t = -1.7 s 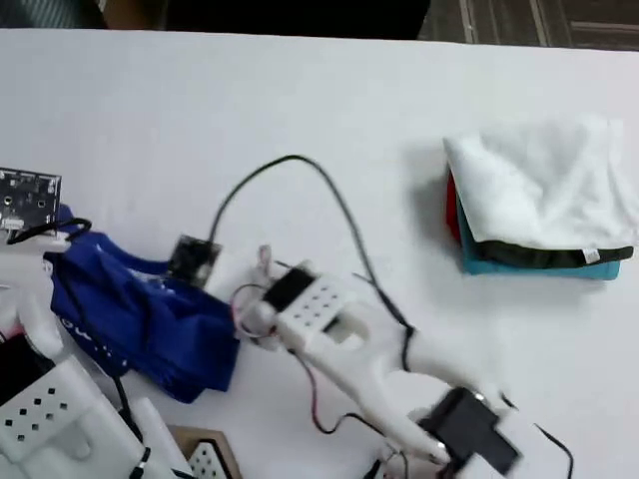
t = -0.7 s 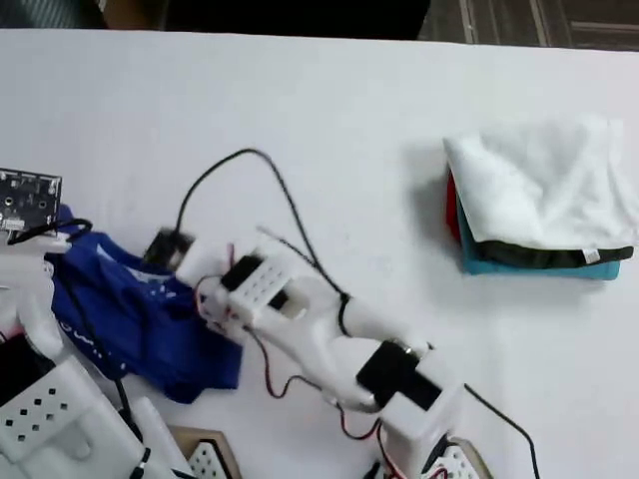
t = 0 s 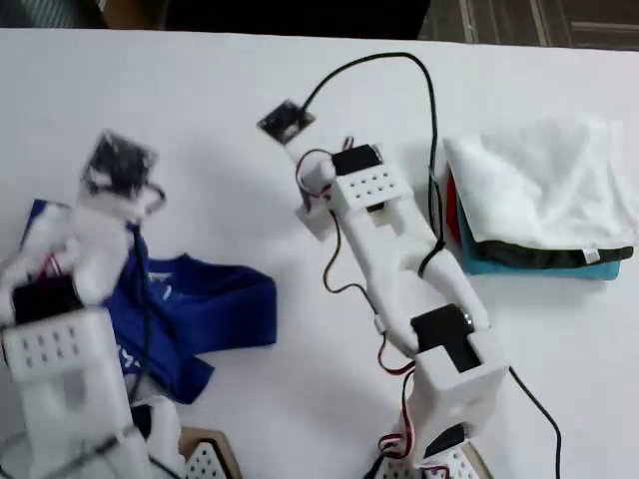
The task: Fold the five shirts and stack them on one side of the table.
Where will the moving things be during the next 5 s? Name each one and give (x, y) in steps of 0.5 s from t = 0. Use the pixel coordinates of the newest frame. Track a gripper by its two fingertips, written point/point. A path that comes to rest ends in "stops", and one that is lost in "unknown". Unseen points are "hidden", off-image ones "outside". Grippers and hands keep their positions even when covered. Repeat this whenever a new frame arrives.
blue printed T-shirt: (138, 304) (134, 298) (131, 291) (130, 289) (132, 290) (145, 292) (204, 254) (270, 220) (324, 225) (334, 333) (311, 291)
left gripper: (88, 237)/(108, 244) (60, 218)/(73, 223) (32, 198)/(39, 201) (26, 194)/(32, 197) (33, 194)/(39, 197) (66, 198)/(73, 202) (130, 177)/(138, 181) (128, 155)/(136, 160) (61, 185)/(72, 194) (23, 244)/(37, 252) (49, 174)/(61, 182)
right gripper: (310, 220)/(327, 205) (264, 273)/(283, 252) (217, 327)/(239, 300) (215, 336)/(229, 319) (230, 326)/(235, 321) (269, 287)/(274, 281) (360, 178)/(365, 172) (471, 106)/(477, 98) (570, 104)/(578, 92) (615, 284)/(629, 266) (548, 155)/(558, 142)

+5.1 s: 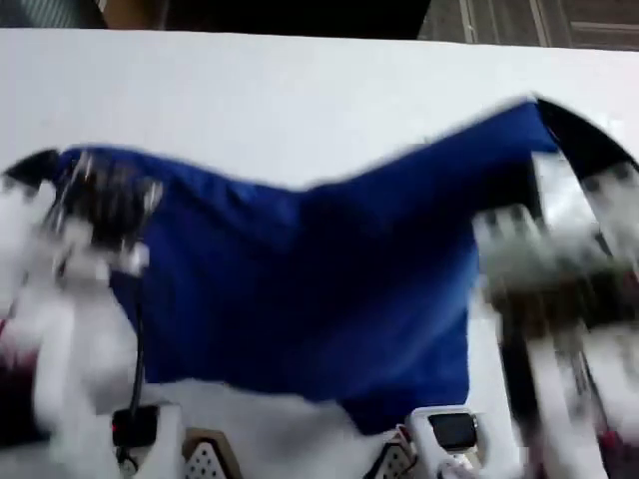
blue printed T-shirt: (305, 274) (293, 244) (293, 268) (293, 272) (297, 286) (298, 291) (297, 293) (295, 296) (295, 296) (292, 290) (287, 275)
left gripper: (57, 153)/(68, 162) (148, 117)/(156, 122) (174, 157)/(181, 161) (177, 171)/(184, 175) (177, 252)/(184, 256) (179, 295)/(186, 299) (167, 311)/(174, 315) (170, 334)/(182, 342) (154, 301)/(182, 318) (151, 248)/(177, 259) (153, 222)/(172, 230)
right gripper: (529, 112)/(538, 100) (400, 96)/(406, 89) (396, 145)/(402, 139) (406, 157)/(412, 151) (409, 228)/(416, 222) (423, 304)/(430, 298) (441, 329)/(449, 323) (434, 357)/(444, 350) (422, 326)/(444, 310) (402, 263)/(426, 246) (391, 230)/(409, 218)

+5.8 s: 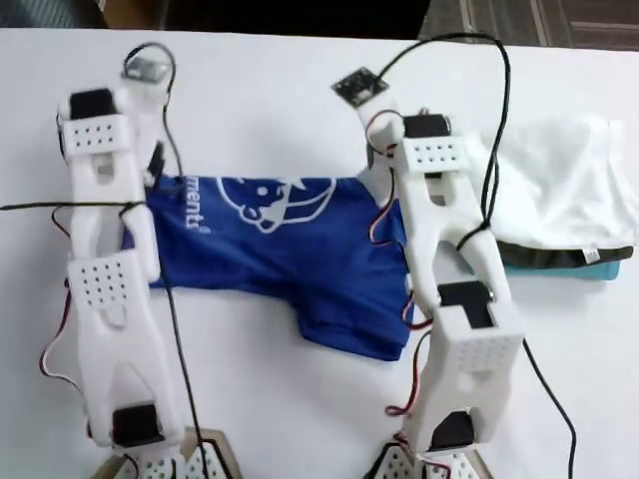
left gripper: (155, 181)/(163, 184) (165, 224)/(173, 228) (171, 250)/(180, 254) stops
right gripper: (374, 179)/(382, 174) (328, 248)/(344, 238) (301, 293)/(322, 279) (301, 300)/(322, 285) (301, 307)/(323, 291) (300, 312)/(323, 295) (299, 312)/(321, 296) (303, 318)/(318, 306) (311, 329)/(323, 319) (316, 341)/(333, 328) (322, 336)/(334, 327)

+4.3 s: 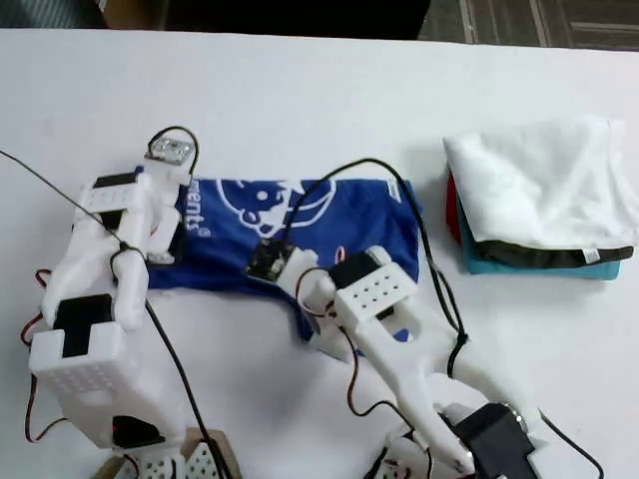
blue printed T-shirt: (278, 251) (278, 251) (278, 251) (274, 239) (270, 228) stops
left gripper: (171, 250)/(180, 254) (171, 250)/(180, 254) (171, 250)/(180, 254) (171, 250)/(180, 254) (171, 250)/(180, 254) (171, 250)/(180, 254) (171, 250)/(180, 254) (171, 250)/(180, 254) (171, 250)/(180, 254) (155, 238)/(169, 243) (116, 205)/(142, 215)
right gripper: (316, 337)/(334, 322) (316, 346)/(332, 335) (327, 322)/(335, 316) (330, 267)/(338, 262) (332, 213)/(340, 208) (318, 221)/(329, 213) (304, 229)/(318, 219) (290, 237)/(307, 225) (346, 226)/(360, 217) (382, 240)/(394, 234) (387, 291)/(397, 287)

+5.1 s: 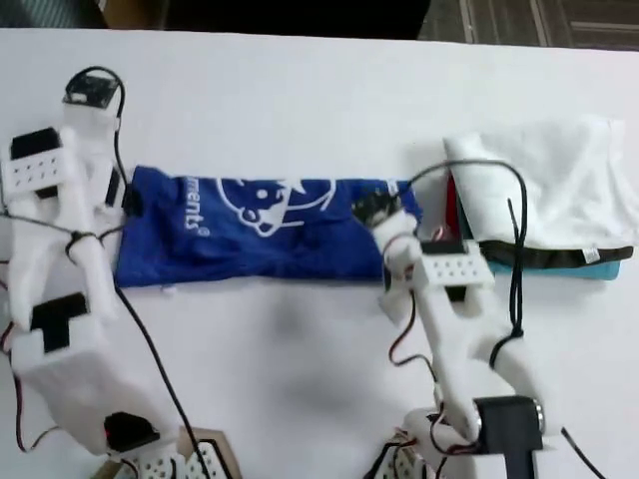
blue printed T-shirt: (270, 230) (270, 230) (255, 230) (206, 230) (253, 227) (275, 229) stops
left gripper: (108, 199)/(137, 210) (135, 211)/(155, 221) (139, 211)/(147, 215) (100, 210)/(108, 214) (253, 199)/(261, 204) (330, 210)/(341, 219) (320, 187)/(339, 203) (304, 171)/(324, 188) outside outside outside
right gripper: (388, 301)/(397, 297) (386, 317)/(395, 313) (394, 320)/(403, 316) (415, 328)/(424, 325) (417, 326)/(426, 324) (417, 326)/(426, 324) (417, 326)/(426, 324) (397, 309)/(406, 306) (345, 266)/(356, 259) (293, 224)/(307, 213) (260, 211)/(273, 200)

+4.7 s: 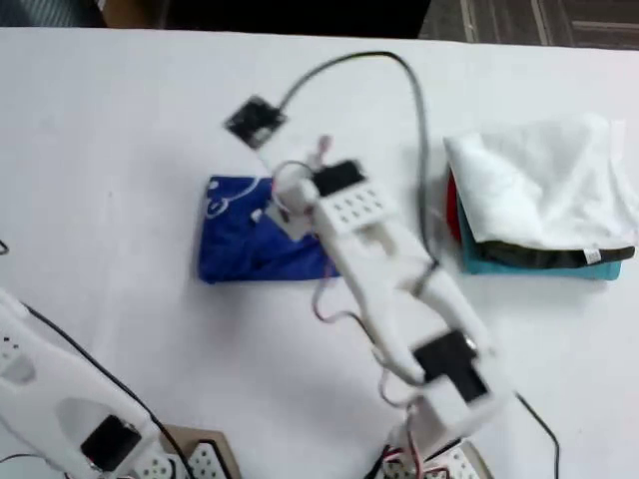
blue printed T-shirt: (276, 229) (276, 229) (276, 229) (276, 229) (276, 229) (279, 231) (282, 237) stops
right gripper: (273, 207)/(287, 195) (251, 213)/(264, 203) (254, 199)/(270, 186) (243, 201)/(263, 187) (246, 211)/(262, 200) (271, 243)/(280, 237) (263, 205)/(281, 192) (276, 215)/(291, 205) (294, 239)/(303, 234) stops

